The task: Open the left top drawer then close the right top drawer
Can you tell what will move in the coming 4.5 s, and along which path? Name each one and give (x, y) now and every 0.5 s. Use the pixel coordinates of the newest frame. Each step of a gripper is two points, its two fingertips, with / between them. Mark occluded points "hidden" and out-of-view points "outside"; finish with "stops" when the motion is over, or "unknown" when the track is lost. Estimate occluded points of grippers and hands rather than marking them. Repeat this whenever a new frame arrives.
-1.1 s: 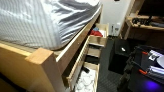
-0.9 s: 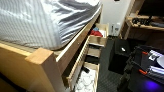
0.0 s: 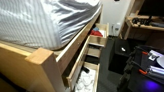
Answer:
gripper: (117, 1)/(117, 0) (117, 1)/(117, 0) (111, 7)/(106, 7) (117, 20)/(110, 21) (121, 27)/(113, 29) (124, 29)/(115, 30) (121, 33)/(112, 32) (121, 33)/(112, 32) (116, 39)/(109, 38) (118, 34)/(110, 32)

